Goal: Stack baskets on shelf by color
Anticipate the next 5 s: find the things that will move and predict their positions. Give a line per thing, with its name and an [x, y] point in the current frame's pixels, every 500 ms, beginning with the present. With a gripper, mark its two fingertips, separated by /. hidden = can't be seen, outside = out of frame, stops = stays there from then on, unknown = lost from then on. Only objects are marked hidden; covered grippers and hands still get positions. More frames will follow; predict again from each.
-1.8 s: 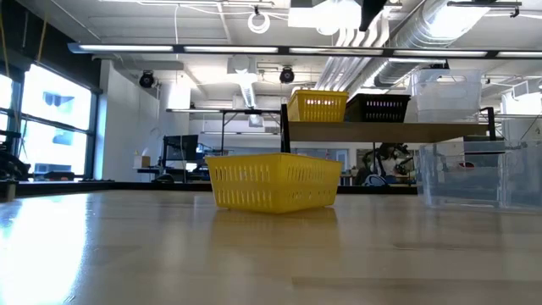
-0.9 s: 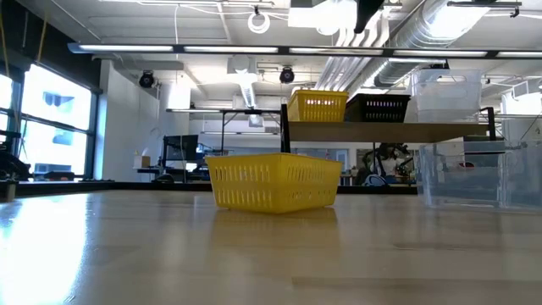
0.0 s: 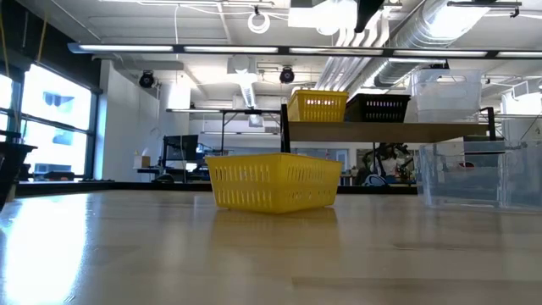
black plastic basket: [4, 174] [19, 168] [91, 132] [164, 96] [212, 76] [235, 69] [244, 63] [253, 57] [267, 68] [295, 71] [324, 56]
robot's left gripper: outside outside [43, 59]/[43, 59] [149, 64]/[149, 64] [194, 68]/[194, 68] [207, 63]/[207, 63] [220, 55]/[220, 55] [228, 50]/[229, 49] [222, 59]/[233, 50] [223, 65]/[236, 54] [217, 62]/[226, 55]
robot's right gripper: [358, 31]/[358, 31] [356, 30]/[356, 31] outside outside outside [235, 6]/[233, 12] [251, 47]/[249, 51] [262, 57]/[262, 57] [271, 61]/[271, 61] [305, 71]/[305, 71] [335, 35]/[335, 35]

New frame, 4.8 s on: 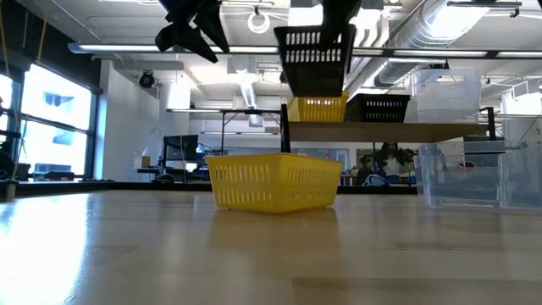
black plastic basket: [315, 60] [337, 51] [359, 42] [370, 55] [371, 76] [372, 90] [376, 100] [376, 100] [377, 101] [377, 96] [377, 101]
robot's left gripper: [218, 62]/[229, 53] [218, 62]/[226, 56] [225, 56]/[233, 49] [226, 55]/[234, 49] stops
robot's right gripper: [321, 51]/[321, 51] [357, 16]/[357, 16] [370, 27]/[370, 27] [378, 54]/[378, 54] [387, 78]/[387, 78] [387, 93]/[387, 93] [384, 99]/[384, 99] [384, 99]/[384, 99] [389, 99]/[387, 98] [390, 93]/[388, 92] [397, 84]/[395, 83]

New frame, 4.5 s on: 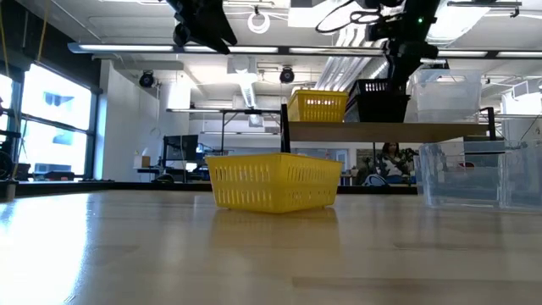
yellow plastic basket: [274, 182] [274, 182] [274, 182] [274, 182] [274, 182] [274, 182] [276, 152] [281, 102] [286, 52] [290, 8] [277, 0]
robot's left gripper: [230, 53]/[236, 45] [230, 53]/[236, 45] [236, 42]/[239, 30] [239, 39]/[228, 31] [247, 96]/[231, 93] [248, 162]/[228, 164] [238, 182]/[228, 184] [230, 169]/[230, 169] [266, 43]/[266, 42] outside outside
robot's right gripper: [390, 93]/[388, 92] [397, 84]/[395, 83] [379, 50]/[380, 53] [375, 36]/[378, 40] [375, 31]/[378, 36] [375, 31]/[378, 36] [375, 31]/[378, 36] [375, 32]/[378, 37] [375, 34]/[379, 38] [375, 37]/[380, 40] [378, 41]/[384, 42]

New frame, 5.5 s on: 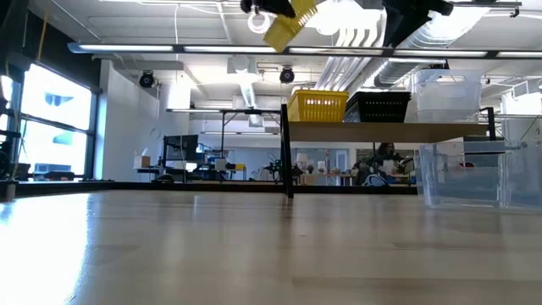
yellow plastic basket: [290, 20] [309, 51] [309, 72] [308, 79] [308, 84] [310, 87] [311, 99] stops
robot's left gripper: [293, 14]/[293, 14] [312, 49]/[312, 49] [309, 68]/[309, 68] [306, 76]/[306, 76] [304, 79]/[304, 79] [301, 81]/[302, 81] [305, 77]/[307, 78] [294, 56]/[297, 56] [282, 66]/[283, 62] [268, 69]/[270, 64] [250, 65]/[251, 59]
robot's right gripper: [385, 47]/[391, 47] [385, 47]/[391, 48] [385, 47]/[391, 48] [385, 47]/[391, 48] [385, 47]/[391, 48] [385, 47]/[390, 48] [386, 48]/[392, 49] [395, 46]/[400, 50] [438, 52]/[442, 57] [480, 94]/[482, 99] [499, 140]/[502, 145]

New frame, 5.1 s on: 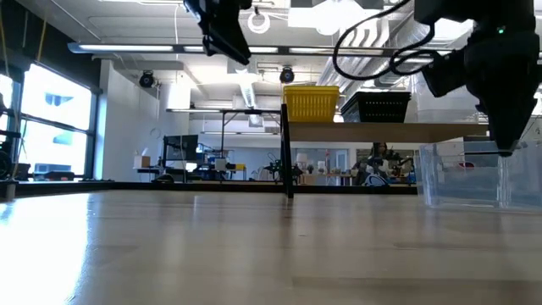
clear plastic bin: [484, 175] [488, 174] [488, 159] [459, 103] [419, 36] [406, 8] [411, 6] [416, 20] [423, 27] [431, 26] [439, 25]
robot's right gripper: [501, 149]/[504, 154] [526, 193]/[527, 195] [527, 175]/[527, 176] [487, 55]/[487, 55] outside outside [426, 0]/[426, 0] [434, 30]/[434, 30] [442, 44]/[442, 44] [443, 46]/[443, 46] [453, 33]/[453, 33]

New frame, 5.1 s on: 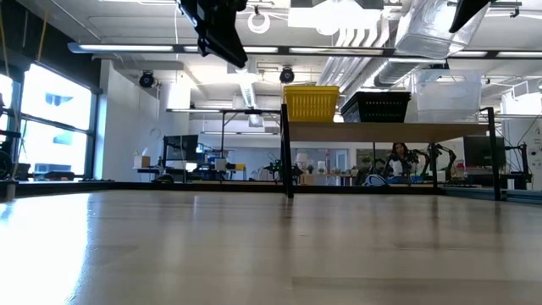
clear plastic bin: [440, 25] [434, 41] [428, 58] [429, 60] [430, 61] [431, 62] [432, 65] [431, 70] [431, 70] [434, 75] [441, 87]
robot's right gripper: [454, 32]/[454, 32] [464, 64]/[464, 64] [458, 68]/[458, 68] [458, 72]/[458, 72] [458, 72]/[458, 72] [457, 72]/[457, 72] [459, 71]/[455, 71] [463, 68]/[459, 68] [462, 68]/[458, 68] [462, 69]/[456, 68] [466, 67]/[459, 66]

